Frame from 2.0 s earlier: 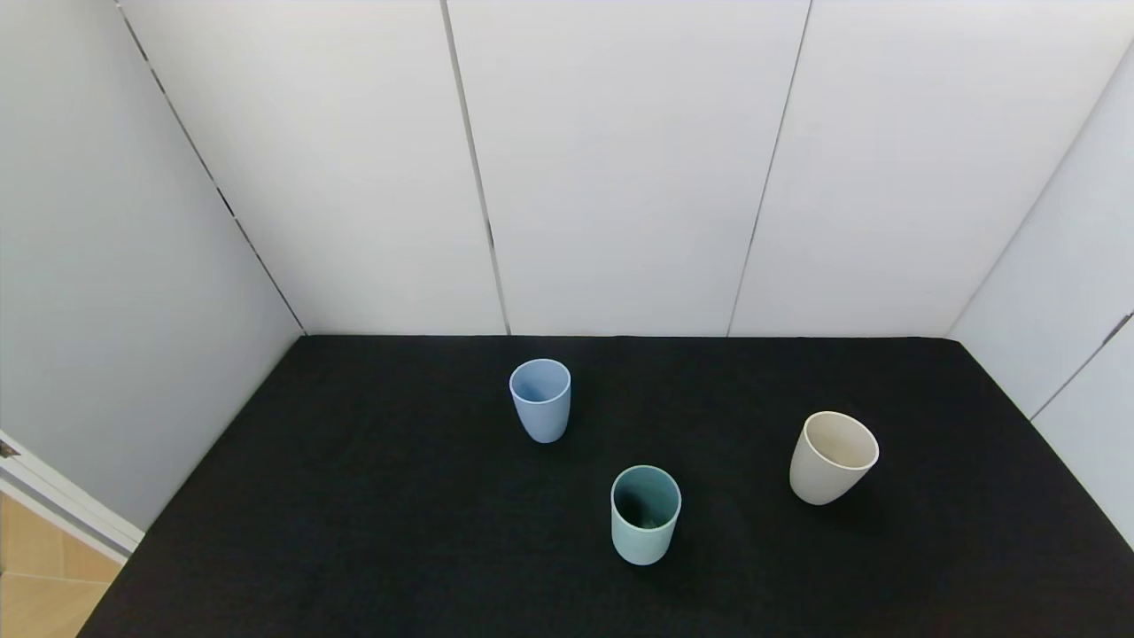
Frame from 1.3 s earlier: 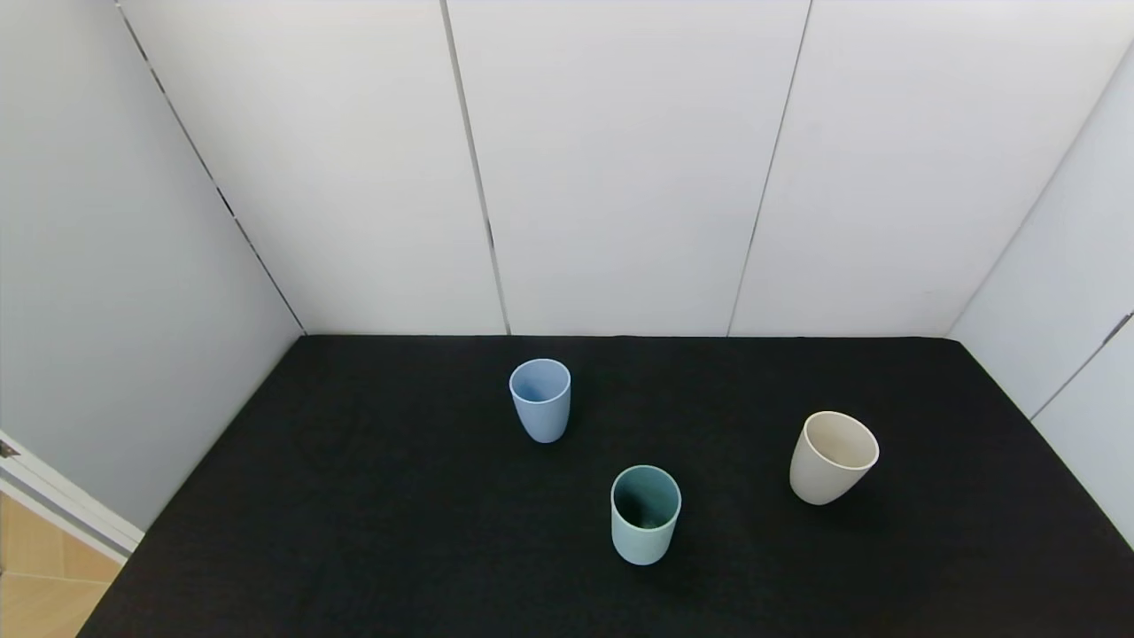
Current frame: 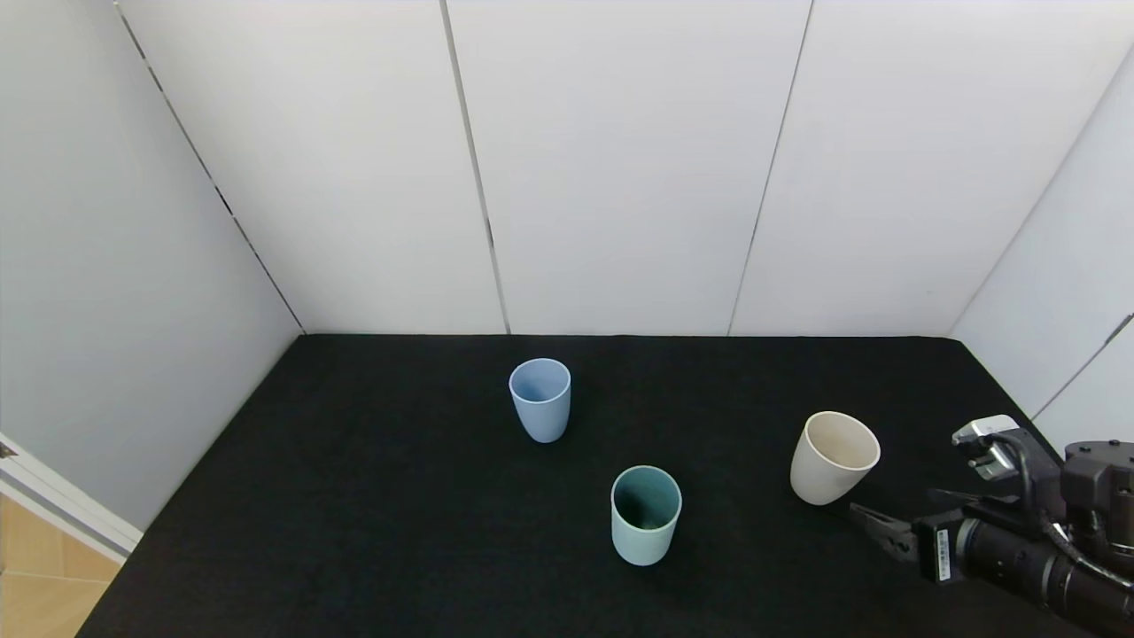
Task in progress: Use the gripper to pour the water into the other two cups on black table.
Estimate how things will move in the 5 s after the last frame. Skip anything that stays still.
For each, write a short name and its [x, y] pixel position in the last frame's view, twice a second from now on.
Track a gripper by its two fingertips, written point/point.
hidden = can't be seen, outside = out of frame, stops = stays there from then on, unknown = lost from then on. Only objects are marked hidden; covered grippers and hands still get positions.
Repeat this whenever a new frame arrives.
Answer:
cream cup: [833, 457] [833, 457] [833, 457] [833, 457] [833, 457] [834, 456] [835, 455] [841, 446] [851, 428] [862, 396] [858, 344]
robot's right gripper: [858, 512]/[931, 496] [835, 517]/[904, 501] [817, 494]/[884, 479] [806, 484]/[870, 470] [798, 472]/[861, 459] [796, 468]/[859, 455] [803, 461]/[851, 452] [805, 458]/[852, 449] [815, 440]/[863, 428] [825, 407]/[876, 391] [820, 355]/[874, 333]

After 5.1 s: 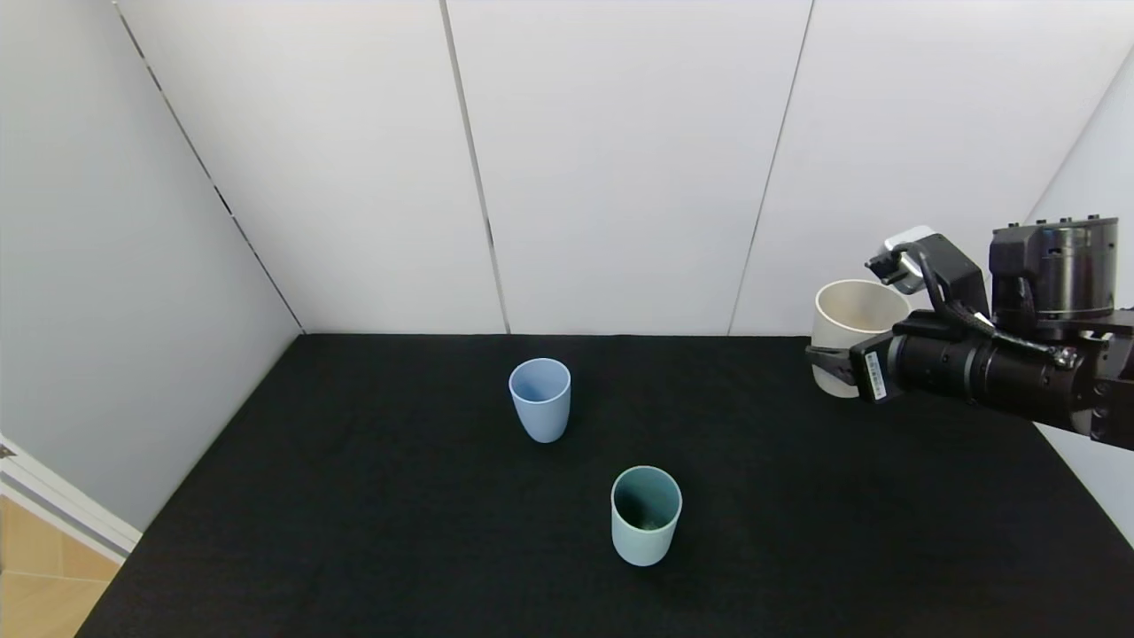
cream cup: [858, 337] [792, 303] [707, 303] [649, 325] [631, 348] [625, 352] [620, 353] [615, 354] hidden hidden hidden
robot's right gripper: [813, 351]/[868, 327] [749, 319]/[806, 293] [673, 323]/[729, 293] [623, 348]/[674, 313] [602, 360]/[645, 320] [595, 378]/[631, 334] [601, 374]/[635, 328] [611, 364]/[646, 319] [603, 369]/[637, 323] [584, 378]/[615, 332] [586, 377]/[614, 330]

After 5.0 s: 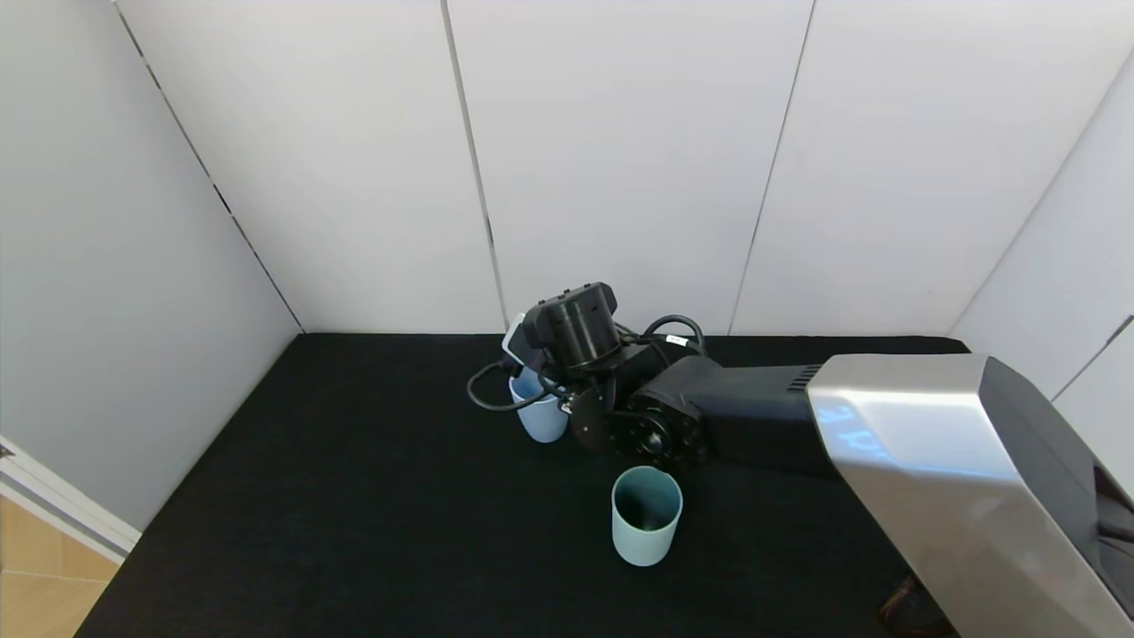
cream cup: hidden hidden hidden [606, 350] [606, 347] [605, 343] [602, 336] [600, 332] stops
robot's right gripper: [586, 377]/[614, 330] [597, 375]/[623, 329] [600, 365]/[622, 319] [604, 371]/[623, 324] [606, 365]/[622, 317] [600, 359]/[614, 310] [595, 348]/[607, 298] [593, 341]/[602, 291] stops

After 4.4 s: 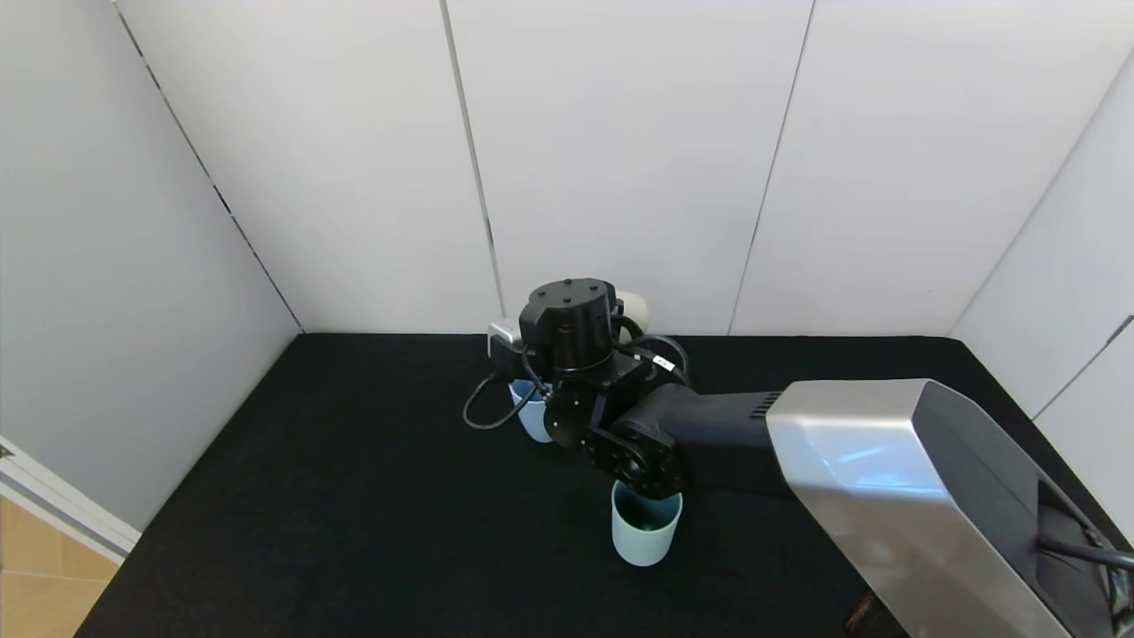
cream cup: [599, 328] [600, 325] [602, 322] [600, 324] hidden [689, 305] [722, 359] hidden hidden [707, 436] [708, 435]
robot's right gripper: [593, 339]/[600, 289] [594, 339]/[600, 288] [597, 332]/[607, 281] [595, 341]/[622, 296] [619, 324]/[661, 282] [677, 314]/[733, 273] [710, 372]/[769, 332] [715, 438]/[768, 394] [702, 449]/[743, 398] [701, 453]/[732, 399] [703, 445]/[730, 390]

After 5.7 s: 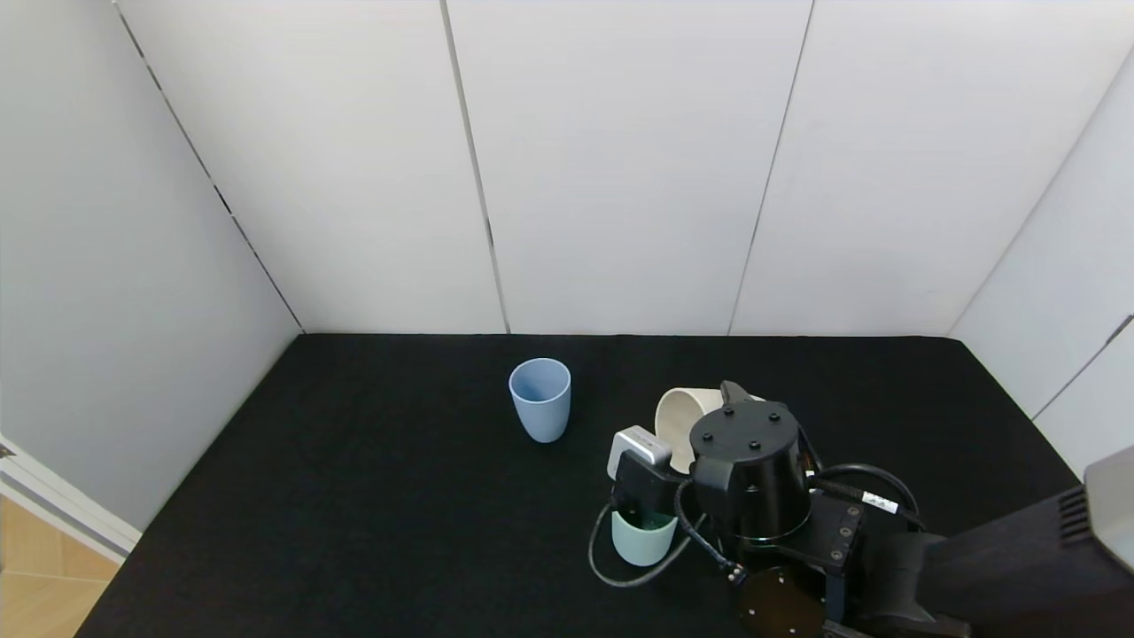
cream cup: [709, 432] [711, 430] [712, 431] [710, 437] [705, 441] [703, 442] [701, 444] [699, 443] [715, 421] [742, 390] [769, 359]
robot's right gripper: [708, 448]/[728, 390] [711, 442]/[729, 382] [709, 449]/[722, 389] [707, 460]/[715, 400] [703, 461]/[708, 402] [703, 464]/[707, 404] [701, 462]/[702, 403] [699, 464]/[702, 404] [695, 455]/[712, 398] [694, 438]/[733, 386] [737, 382]/[802, 343]

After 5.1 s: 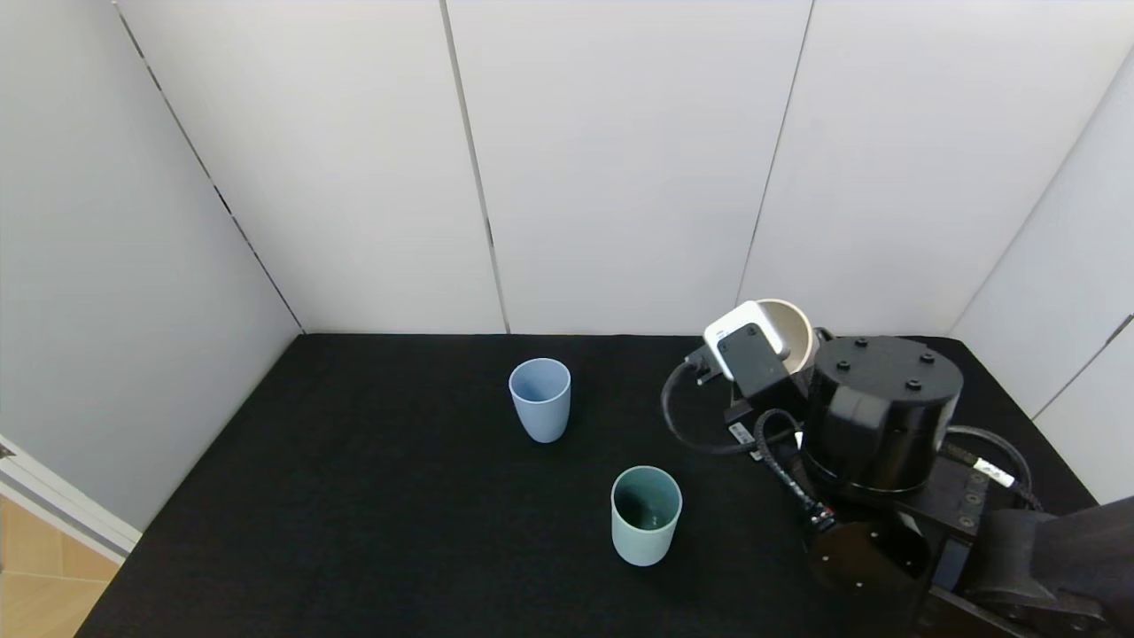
cream cup: [773, 354] [826, 353] [849, 395] [848, 440] [838, 460] [833, 474] [832, 481] stops
robot's right gripper: [747, 373]/[815, 337] [798, 362]/[875, 342] [803, 401]/[875, 395] [803, 444]/[869, 441] [799, 464]/[859, 462] [796, 480]/[853, 478] [795, 485]/[851, 482] [794, 488]/[850, 485] [787, 487]/[855, 484] [785, 474]/[858, 471] [801, 447]/[882, 442]

